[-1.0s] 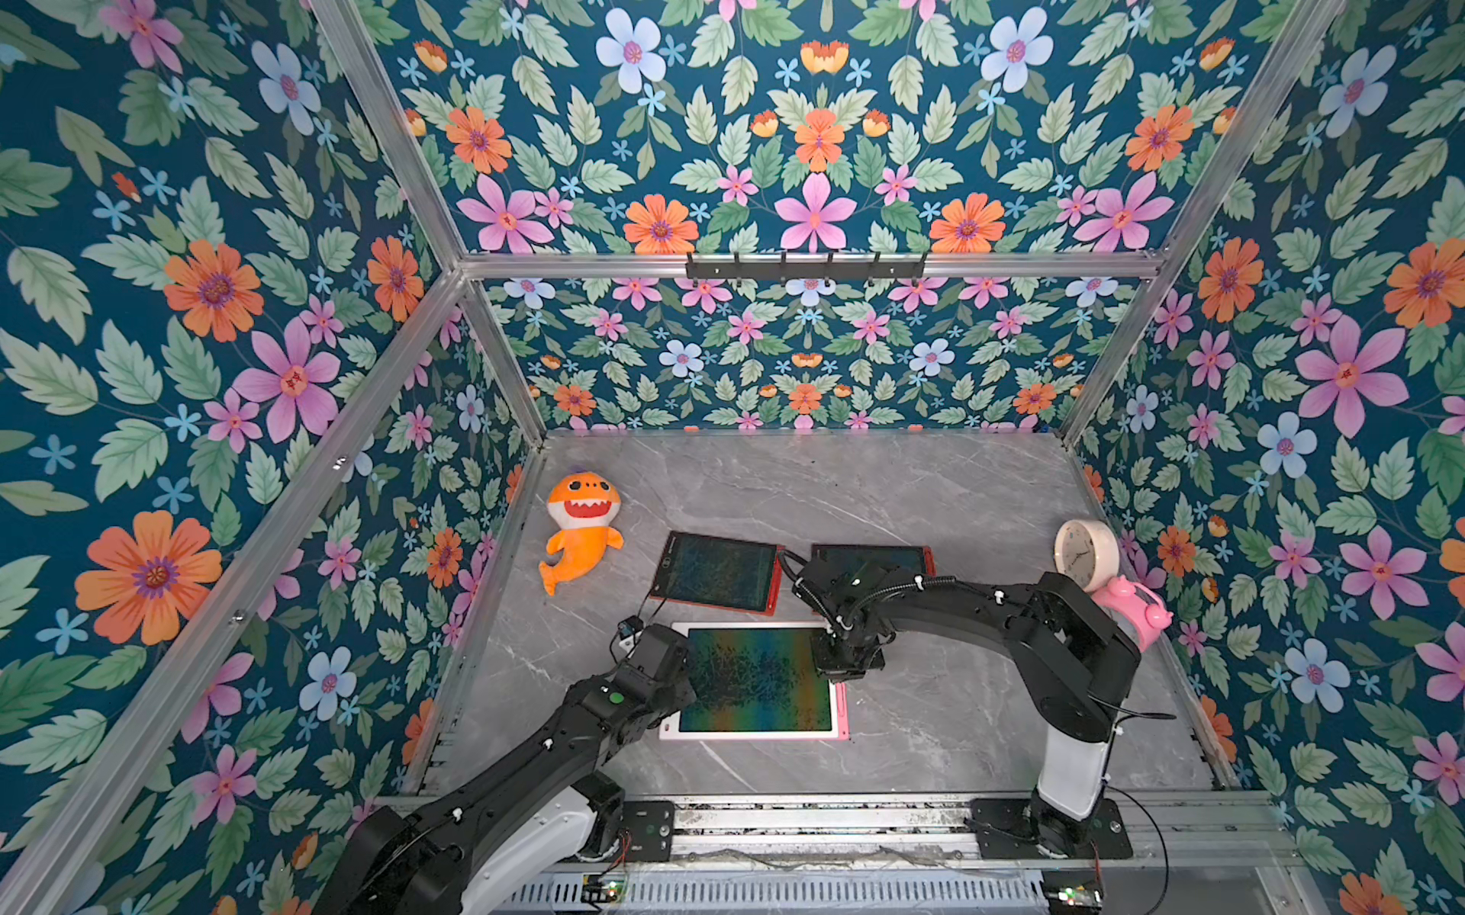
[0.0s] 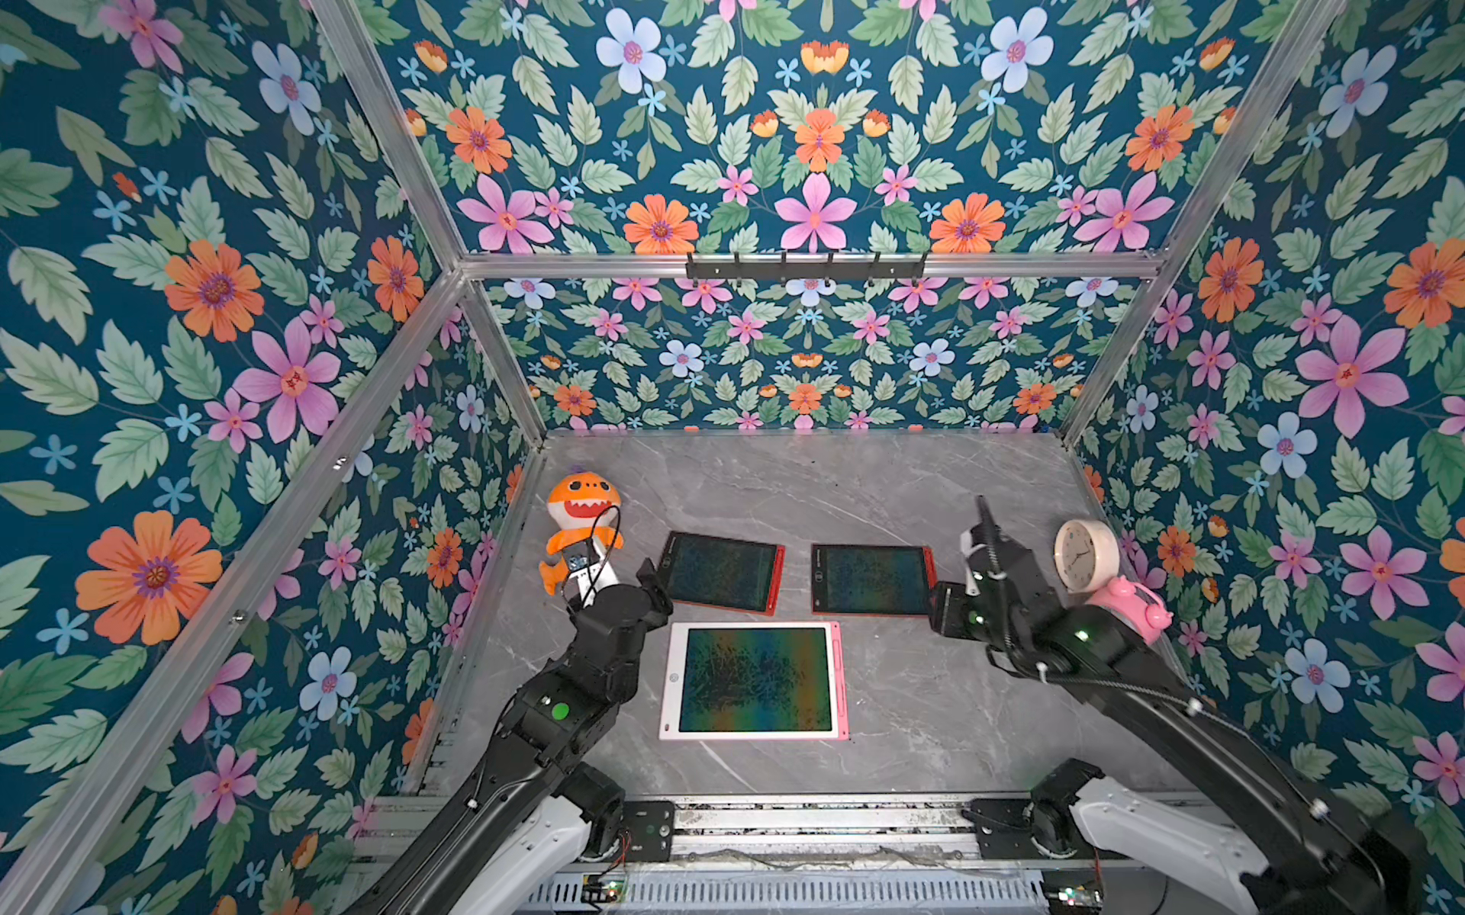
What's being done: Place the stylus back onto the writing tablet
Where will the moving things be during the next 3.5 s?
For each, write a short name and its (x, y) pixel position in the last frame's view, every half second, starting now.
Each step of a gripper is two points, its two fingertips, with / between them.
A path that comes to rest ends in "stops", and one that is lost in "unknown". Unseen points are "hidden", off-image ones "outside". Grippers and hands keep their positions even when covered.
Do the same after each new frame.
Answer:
robot's left gripper: (608, 579)/(651, 564) (532, 562)/(592, 535) (547, 586)/(602, 563) (564, 562)/(617, 548) stops
robot's right gripper: (923, 599)/(952, 603) (1012, 592)/(1068, 612) (1006, 566)/(1060, 582) (988, 561)/(1041, 572) (981, 554)/(1035, 562) (971, 565)/(1024, 568) (979, 565)/(1031, 570) (967, 556)/(1019, 557)

